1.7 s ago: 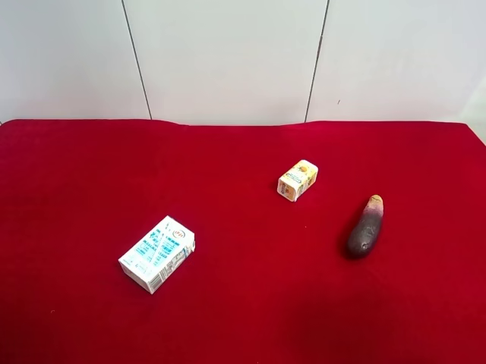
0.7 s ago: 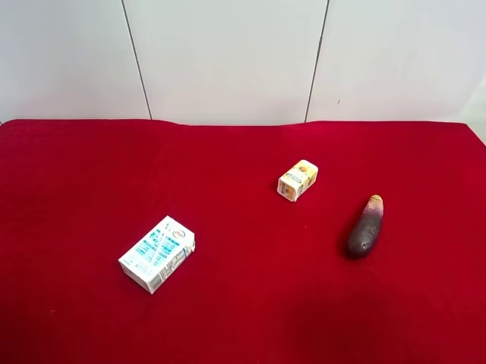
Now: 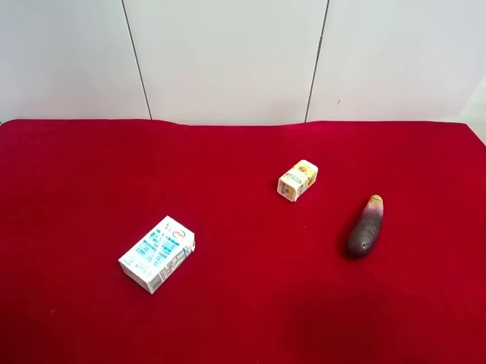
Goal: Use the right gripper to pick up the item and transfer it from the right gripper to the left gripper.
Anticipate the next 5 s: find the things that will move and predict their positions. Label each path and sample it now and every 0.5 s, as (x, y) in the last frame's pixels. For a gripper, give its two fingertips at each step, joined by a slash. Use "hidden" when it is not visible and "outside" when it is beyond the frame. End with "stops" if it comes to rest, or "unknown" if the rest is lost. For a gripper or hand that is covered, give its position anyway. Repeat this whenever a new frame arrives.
right gripper: outside outside outside (394, 235)/(457, 232) (378, 244)/(448, 240) (377, 228)/(451, 238) (371, 232)/(440, 242) (356, 231)/(423, 244) (345, 229)/(410, 245) (351, 227)/(414, 245) (358, 227)/(409, 241)

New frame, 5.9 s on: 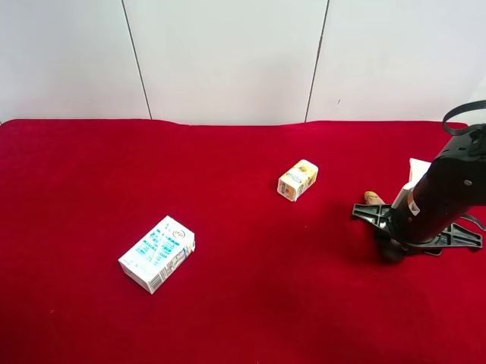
purple eggplant: (384, 228) (377, 222) (342, 193) (298, 138) (239, 77) (187, 41) (171, 36) (162, 27) (157, 22) (156, 22) (156, 51)
right gripper: (370, 227)/(402, 234) (365, 223)/(393, 226) (337, 205)/(362, 202) (294, 158)/(316, 155) (238, 104)/(260, 99) (186, 73)/(211, 64) (173, 70)/(199, 60) (165, 61)/(190, 52) (161, 57)/(185, 47) (160, 57)/(184, 48) (161, 88)/(183, 79)

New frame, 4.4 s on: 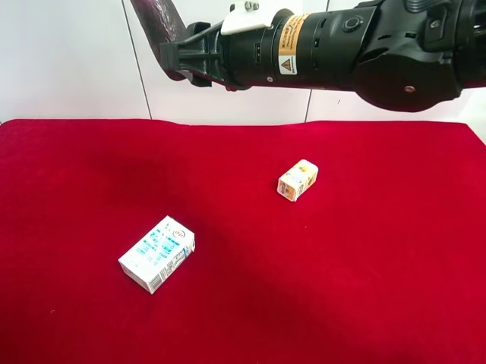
purple eggplant: (156, 21) (155, 35) (155, 87) (138, 83) (141, 86) (145, 88) (141, 84) (139, 81) (145, 79) stops
right gripper: (160, 56)/(185, 47) (160, 71)/(183, 62) (162, 128)/(180, 118) (150, 130)/(168, 119) (152, 132)/(170, 121) (154, 133)/(173, 123) (151, 130)/(169, 120) (150, 128)/(168, 118) (150, 127)/(168, 118) (150, 128)/(168, 118) (144, 130)/(171, 120)
left gripper: outside outside outside (91, 108)/(38, 119) (135, 93)/(82, 105) (164, 74)/(107, 88) (176, 61)/(117, 76) (163, 55)/(124, 66) (153, 47)/(132, 61) stops

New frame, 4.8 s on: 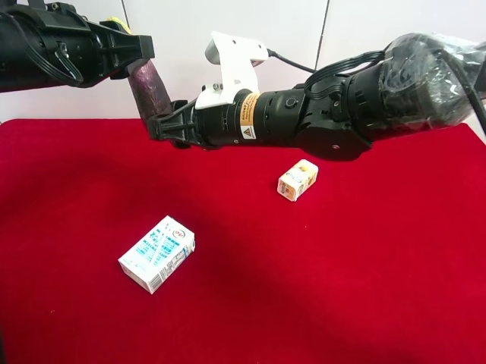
purple eggplant: (145, 80) (143, 81) (143, 82) (143, 83) (143, 83) (143, 83) (147, 91) (151, 99) (140, 120) (114, 166) (108, 204)
right gripper: (150, 128)/(168, 118) (136, 132)/(177, 123) (200, 123)/(251, 115) (274, 128)/(328, 122) (373, 189)/(406, 188) (472, 249)/(483, 255) outside outside outside outside outside
left gripper: (153, 47)/(132, 61) (153, 48)/(132, 61) (153, 49)/(132, 62) (153, 49)/(132, 63) (154, 50)/(133, 63) (154, 50)/(133, 64) (157, 58)/(136, 71) (161, 66)/(139, 78) (148, 87)/(127, 95) (124, 135)/(103, 137) (120, 177)/(101, 175)

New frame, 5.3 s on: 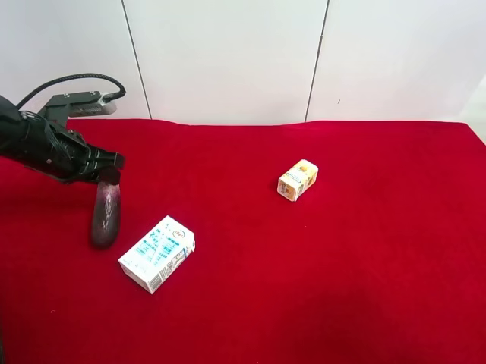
purple eggplant: (108, 203) (110, 194) (116, 190) (122, 188) (120, 188) (110, 191) (100, 194) (95, 196) stops
left gripper: (119, 178)/(101, 176) (122, 171)/(105, 169) (129, 169)/(99, 168) (137, 170)/(90, 169) (128, 174)/(72, 175) (105, 182)/(46, 185) (82, 190)/(20, 195) outside outside outside outside

